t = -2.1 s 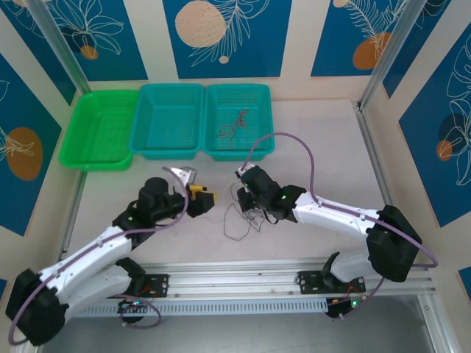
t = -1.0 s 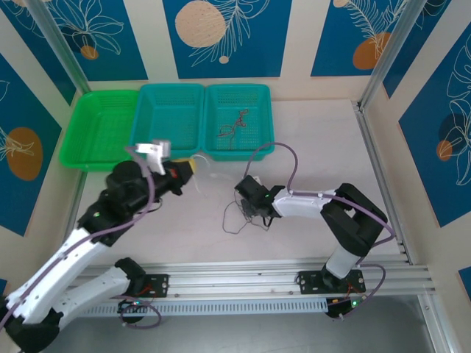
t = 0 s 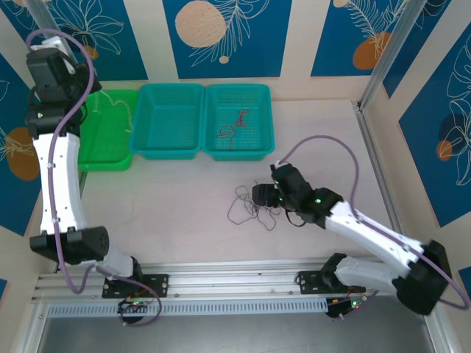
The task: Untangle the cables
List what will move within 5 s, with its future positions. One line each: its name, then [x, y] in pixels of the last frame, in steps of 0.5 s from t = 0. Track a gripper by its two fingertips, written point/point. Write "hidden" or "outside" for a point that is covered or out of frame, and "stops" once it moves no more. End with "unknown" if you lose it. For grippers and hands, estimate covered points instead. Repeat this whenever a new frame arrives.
white cable: [118, 110] [116, 120] [115, 140] stops
white cable: [252, 203] [252, 203] [252, 203] [252, 203] [252, 203] [252, 203] [252, 203] [252, 203] [249, 201] [224, 197] [208, 206]
white cable: [255, 204] [255, 204] [255, 204] [255, 204] [255, 204] [255, 204] [255, 204] [255, 204] [255, 204] [265, 201] [239, 209]
black cable: [258, 201] [258, 201] [258, 201] [258, 201] [258, 201] [258, 201] [258, 201] [258, 201] [256, 200] [266, 199] [237, 208]
black cable: [244, 210] [244, 210] [244, 210] [244, 210] [244, 210] [244, 210] [244, 210] [244, 210] [244, 209] [249, 204] [247, 219]
black cable: [261, 206] [261, 206] [261, 206] [261, 206] [261, 206] [261, 206] [261, 206] [261, 206] [261, 205] [276, 199] [243, 210]
robot's left gripper: [82, 71]/[82, 71] [81, 77]/[81, 77] [87, 105]/[105, 92] [160, 120]/[174, 115] [223, 191]/[231, 188] [236, 198]/[242, 193] [234, 201]/[241, 195] [242, 201]/[243, 201] [240, 198]/[240, 198] [196, 193]/[196, 193] [195, 200]/[195, 200]
robot's right gripper: [257, 191]/[276, 190] [273, 191]/[293, 191] [276, 192]/[296, 193] [271, 197]/[290, 199] [265, 201]/[283, 204] [264, 202]/[282, 206] [264, 202]/[282, 206] [262, 203]/[281, 206] [263, 207]/[274, 208] [295, 200]/[303, 204] [224, 208]/[241, 200]

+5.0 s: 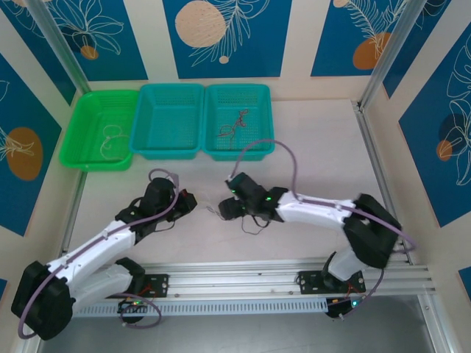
white cable: [208, 206] [156, 211] [141, 200] [123, 138] [103, 139] [107, 152] stops
white cable: [239, 209] [278, 207] [300, 204] [298, 203] [298, 202] [298, 202] [298, 202] [290, 196] [255, 190] [244, 198] [238, 204]
black cable: [237, 208] [281, 203] [302, 197] [298, 196] [297, 196] [297, 196] [297, 196] [292, 188] [255, 185] [242, 197] [235, 203]
black cable: [247, 219] [271, 219] [296, 224] [295, 223] [295, 223] [295, 223] [295, 223] [289, 217] [269, 218] [262, 225] [256, 229]
black cable: [243, 210] [283, 206] [303, 199] [302, 196] [302, 196] [302, 196] [302, 196] [296, 191] [261, 187] [250, 196] [243, 201]
robot's left gripper: [196, 200]/[196, 200] [148, 191]/[148, 191] [146, 181]/[146, 181] [107, 109]/[107, 109] [89, 135]/[95, 126] [102, 128]/[112, 113] [177, 145]/[191, 139] [204, 196]/[222, 197] [204, 197]/[221, 196] [203, 202]/[217, 196] [214, 203]/[227, 198]
robot's right gripper: [225, 207]/[241, 200] [268, 202]/[271, 202] [270, 197]/[282, 200] [271, 189]/[285, 191] [271, 194]/[286, 196] [276, 193]/[293, 197] [306, 194]/[323, 205] [296, 193]/[298, 194] [269, 190]/[269, 190] [254, 201]/[254, 201] [249, 202]/[250, 202]

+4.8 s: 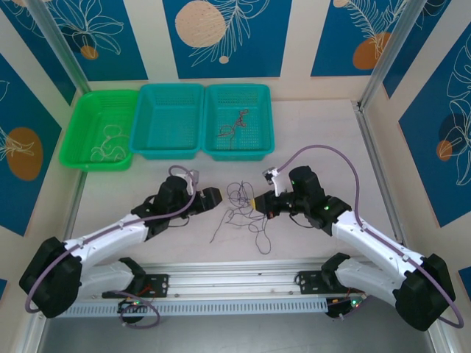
white cable: [238, 204] [238, 203] [232, 202] [223, 202] [198, 202] [160, 183] [120, 130] [107, 125] [102, 133] hidden hidden
black cable: [235, 204] [235, 203] [260, 199] [298, 193] [302, 193] [292, 196] [278, 198] [278, 193] [276, 190] [269, 192] [264, 193]
black cable: [257, 229] [256, 229] [272, 223] [297, 213] [296, 216] [286, 223] [282, 225] [282, 221] [280, 220] [275, 222] [272, 222]
black cable: [243, 201] [242, 200] [269, 197] [309, 192] [311, 193] [299, 195] [291, 196] [289, 193] [283, 193] [277, 193] [275, 191]
robot's left gripper: [210, 200]/[222, 195] [216, 206]/[229, 200] [225, 205]/[226, 204] [187, 191]/[187, 191] [142, 198]/[142, 198] [149, 174]/[149, 174] [99, 67]/[99, 67] [62, 43]/[62, 43] [79, 102]/[90, 91] [99, 98]/[116, 83] [177, 149]/[193, 147]
robot's right gripper: [252, 201]/[252, 201] [249, 202]/[249, 202] [252, 202]/[252, 202] [300, 188]/[300, 188] [343, 204]/[343, 204] [300, 204]/[300, 204] [297, 198]/[297, 198] [295, 195]/[295, 195] [289, 195]/[289, 195] [284, 195]/[284, 195] [277, 195]/[278, 195]

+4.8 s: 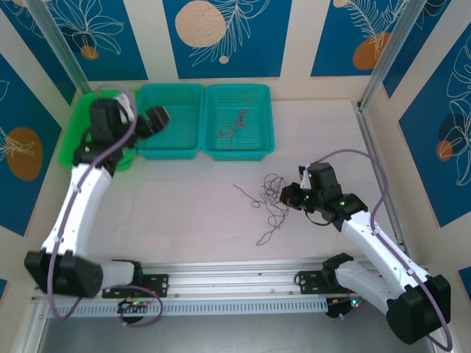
black cable: [265, 193] [263, 191] [261, 189] [260, 188] [254, 192] [247, 196] [236, 195] [226, 193] [212, 193] [218, 191] [223, 188]
black cable: [272, 222] [271, 221] [270, 219] [269, 218] [290, 218] [311, 218] [296, 219] [279, 211] [268, 211] [283, 218] [302, 230]
black cable: [275, 192] [273, 190] [272, 187] [270, 185] [295, 192] [320, 199] [295, 197] [274, 183] [262, 181] [283, 191] [301, 208]
robot's left gripper: [146, 124]/[164, 114] [221, 191]/[233, 208] [237, 201]/[245, 223] [230, 199]/[230, 199] [166, 182]/[166, 182] [137, 192]/[137, 192] [142, 186]/[155, 183] [199, 187]/[212, 198] [247, 188]/[257, 201] [228, 179]/[228, 179] [181, 167]/[181, 167]
robot's right gripper: [281, 195]/[282, 195] [271, 194]/[271, 194] [255, 197]/[256, 197] [281, 188]/[281, 189] [312, 204]/[312, 205] [336, 204]/[337, 204] [305, 200]/[305, 201] [288, 182]/[288, 183] [274, 179]/[274, 179] [304, 180]/[305, 180] [319, 208]/[319, 209]

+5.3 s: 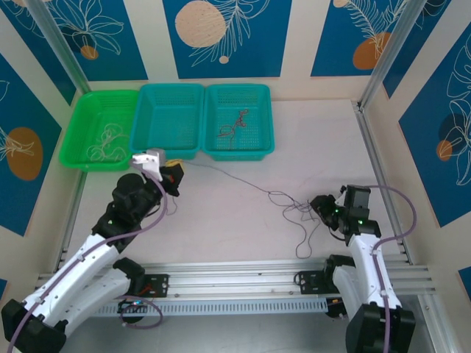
black cable: [221, 187] [217, 190] [212, 191] [203, 192] [205, 195] [195, 194] [188, 193] [185, 194] [175, 199] [167, 202] [162, 203]
black cable: [303, 232] [298, 232] [290, 229] [266, 213] [235, 199] [242, 206] [248, 213] [246, 213] [236, 214] [230, 212] [227, 210]
black cable: [300, 210] [283, 211] [272, 208] [278, 200] [288, 201] [265, 199] [247, 197] [245, 197] [234, 195] [222, 190] [214, 187]
robot's left gripper: [180, 161]/[180, 161] [189, 166]/[190, 166] [185, 169]/[185, 169] [152, 177]/[152, 177] [158, 190]/[158, 190] [159, 180]/[159, 180] [166, 175]/[166, 175] [164, 176]/[165, 176] [146, 187]/[146, 187] [131, 194]/[131, 194] [135, 190]/[135, 190]
robot's right gripper: [313, 202]/[317, 207] [255, 209]/[269, 203] [256, 199]/[260, 198] [310, 200]/[310, 200] [327, 202]/[327, 203] [311, 195]/[314, 199] [269, 193]/[280, 193] [224, 198]/[237, 188] [259, 182]/[260, 182] [322, 174]/[322, 175] [270, 175]/[278, 176]

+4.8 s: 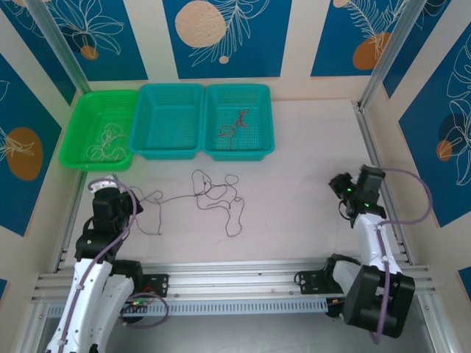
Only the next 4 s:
black cable: [162, 204] [163, 201] [162, 202] [160, 204] [162, 203] [151, 200] [142, 191] [135, 165] [121, 102]
black cable: [227, 210] [227, 210] [229, 211] [238, 215] stops
black cable: [214, 187] [214, 187] [215, 189] [233, 192] [272, 182] [330, 202] [333, 197] [301, 200] [286, 209]
robot's left gripper: [129, 194]/[129, 194] [140, 189]/[140, 189] [141, 189]/[141, 189] [129, 196]/[129, 196] [127, 195]/[127, 195] [118, 187]/[118, 187] [121, 174]/[121, 174] [107, 108]/[107, 108] [81, 5]/[81, 5]
robot's right gripper: [335, 179]/[335, 179] [211, 185]/[222, 184] [189, 187]/[200, 186] [240, 181]/[241, 181] [322, 178]/[323, 178] [375, 191]/[375, 191] [347, 177]/[348, 177] [295, 184]/[295, 184] [291, 186]/[291, 186]

